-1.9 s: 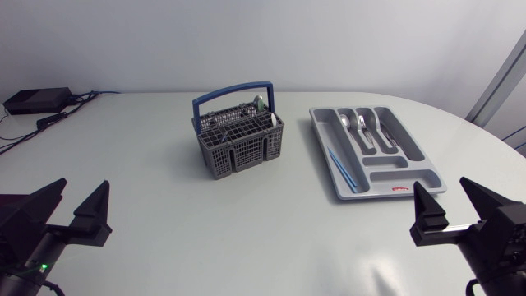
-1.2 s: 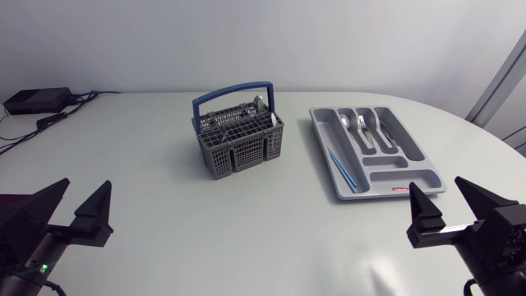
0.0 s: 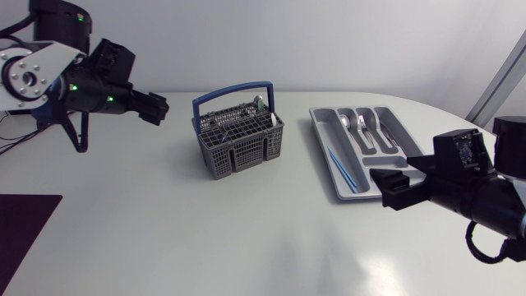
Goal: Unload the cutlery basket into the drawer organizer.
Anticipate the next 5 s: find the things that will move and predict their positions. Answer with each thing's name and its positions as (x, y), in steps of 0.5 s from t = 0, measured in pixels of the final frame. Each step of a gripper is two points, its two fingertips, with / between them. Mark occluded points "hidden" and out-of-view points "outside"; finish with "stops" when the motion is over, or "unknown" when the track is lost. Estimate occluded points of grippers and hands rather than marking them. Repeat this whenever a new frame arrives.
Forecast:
grey cutlery basket with blue handle: (239, 135) (239, 135) (239, 135) (238, 141) (235, 189) (236, 201) (236, 201) (236, 201) (236, 201) (235, 200) (233, 197)
small metal teaspoon: (224, 149) (224, 149) (224, 149) (221, 159) (206, 211) (204, 223) (204, 224) hidden hidden hidden hidden
white plastic spoon: (273, 128) (273, 128) (273, 128) (273, 135) (278, 194) (281, 209) (281, 210) (281, 210) (281, 210) (279, 210) (276, 210)
robot's left gripper: (140, 103)/(171, 116) (183, 111)/(200, 126) (199, 109)/(206, 117) (201, 122)/(203, 125) (187, 164)/(186, 169) (187, 166)/(184, 184) (156, 139)/(156, 170) (192, 197)/(196, 219) (199, 208)/(203, 223) (200, 212)/(204, 224) (200, 198)/(203, 208)
robot's right gripper: (368, 173)/(407, 162) (360, 190)/(394, 166) (359, 191)/(391, 166) (360, 193)/(393, 168) (361, 202)/(393, 175) (355, 208)/(386, 178) (331, 228)/(353, 194) stops

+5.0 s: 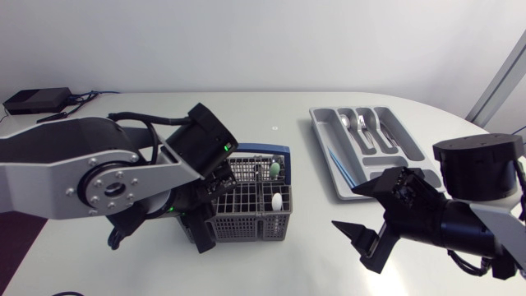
small metal teaspoon: hidden hidden hidden hidden hidden hidden (228, 161) (279, 159) (300, 147) stops
robot's left gripper: (200, 198)/(203, 208) (195, 198)/(199, 210) (193, 201)/(194, 204) (191, 200)/(191, 201) (181, 187)/(182, 188) (172, 164)/(173, 165) (193, 147)/(193, 148) (256, 141)/(257, 141) (279, 134)/(279, 134) stops
robot's right gripper: (331, 226)/(353, 192) (332, 229)/(353, 194) (332, 229)/(353, 195) (332, 230)/(353, 195) (331, 230)/(353, 196) (331, 230)/(352, 196) (332, 222)/(354, 186) (312, 182)/(340, 141) (294, 155)/(314, 127) (291, 150)/(300, 137) (293, 144)/(294, 143)

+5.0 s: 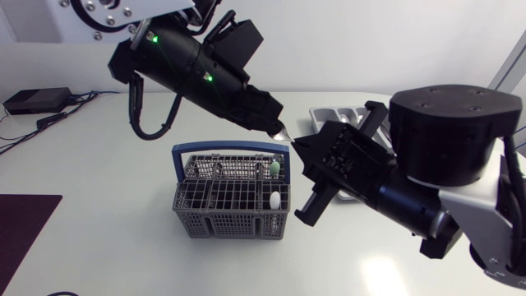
small metal teaspoon: (298, 146) (301, 150) (349, 173) (367, 174) (385, 175) (404, 175) (401, 178) (399, 184) (397, 188) stops
robot's left gripper: (278, 138)/(279, 138) (255, 119)/(280, 127) (221, 112)/(250, 124) (235, 156)/(261, 178) (236, 170)/(261, 194) (249, 188)/(273, 210) (256, 192)/(281, 214) (246, 196)/(271, 221) (253, 199)/(277, 227) (257, 198)/(279, 223) (261, 194)/(280, 212)
robot's right gripper: (293, 144)/(294, 143) (298, 151)/(298, 151) (343, 175)/(343, 175) (369, 187)/(369, 186) (395, 183)/(395, 183) (400, 179)/(400, 179) (396, 179)/(396, 178) (399, 184)/(398, 169) (392, 196)/(394, 160) (384, 205)/(386, 166) (384, 207)/(387, 168)

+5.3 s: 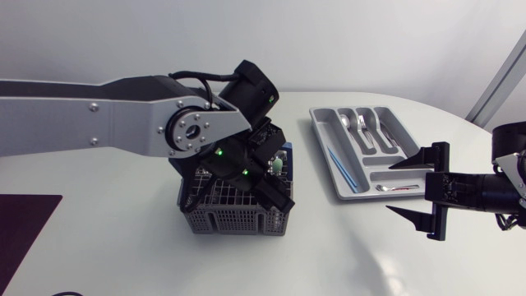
white plastic spoon: hidden hidden hidden (278, 184) (273, 177) (271, 169) (283, 174) (293, 200) (298, 208) (298, 210) (316, 200)
robot's left gripper: (265, 193)/(279, 205) (276, 198)/(277, 199) (281, 190)/(281, 190) (279, 185)/(279, 185) (273, 180)/(273, 180) (269, 173)/(269, 173) (275, 173)/(275, 173) (288, 208)/(288, 208) (292, 208)/(292, 208) (292, 210)/(292, 210) (278, 177)/(286, 202)
robot's right gripper: (385, 209)/(388, 170) (387, 209)/(390, 169) (387, 209)/(390, 169) (387, 209)/(390, 169) (387, 210)/(391, 170) (384, 215)/(387, 171) (353, 219)/(353, 171) (317, 216)/(316, 180) (301, 224)/(299, 202) (294, 217)/(294, 213) (298, 218)/(297, 217)

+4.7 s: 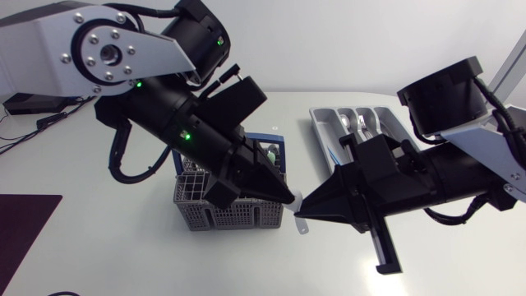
white plastic spoon: (298, 210) (329, 192) (390, 169) (397, 173) (398, 182) (398, 188) (399, 188) (400, 188) (400, 188) hidden (400, 188)
robot's left gripper: (290, 209)/(290, 210) (253, 146)/(264, 172) (204, 150)/(220, 179) (188, 163)/(203, 194) (183, 173)/(197, 206) (165, 183)/(178, 218) (170, 220)/(174, 232) (181, 230)/(181, 231) (181, 216)/(181, 216) (187, 197)/(187, 197) (171, 186)/(171, 186)
robot's right gripper: (293, 217)/(293, 215) (325, 200)/(325, 199) (386, 173)/(387, 173) (401, 175)/(402, 175) (400, 191)/(402, 179) (385, 192)/(392, 157) (329, 161)/(332, 154) (286, 146)/(286, 146) (274, 157)/(274, 157) (256, 185)/(256, 185) (293, 154)/(293, 154)

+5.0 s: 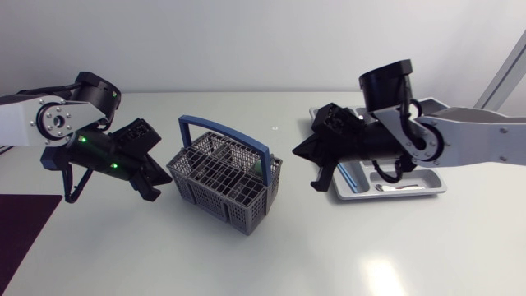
grey cutlery basket with blue handle: (225, 176) (225, 176) (231, 176) (236, 174) (234, 174) (236, 173) (235, 173) (233, 173) stops
robot's left gripper: (171, 186)/(171, 186) (174, 186)/(174, 186) (187, 176)/(187, 176) (185, 168)/(185, 168) (194, 166)/(194, 166) (216, 143)/(216, 143) (198, 148)/(198, 148) (214, 158)/(214, 158) (203, 146)/(203, 146) (178, 130)/(184, 139) (207, 168)/(213, 182)
robot's right gripper: (293, 154)/(293, 154) (281, 161)/(281, 161) (266, 180)/(266, 180) (289, 168)/(289, 168) (277, 181)/(277, 181) (260, 195)/(260, 195) (279, 194)/(279, 194) (262, 215)/(262, 215) (248, 204)/(248, 204) (283, 212)/(286, 200) (297, 217)/(303, 197)

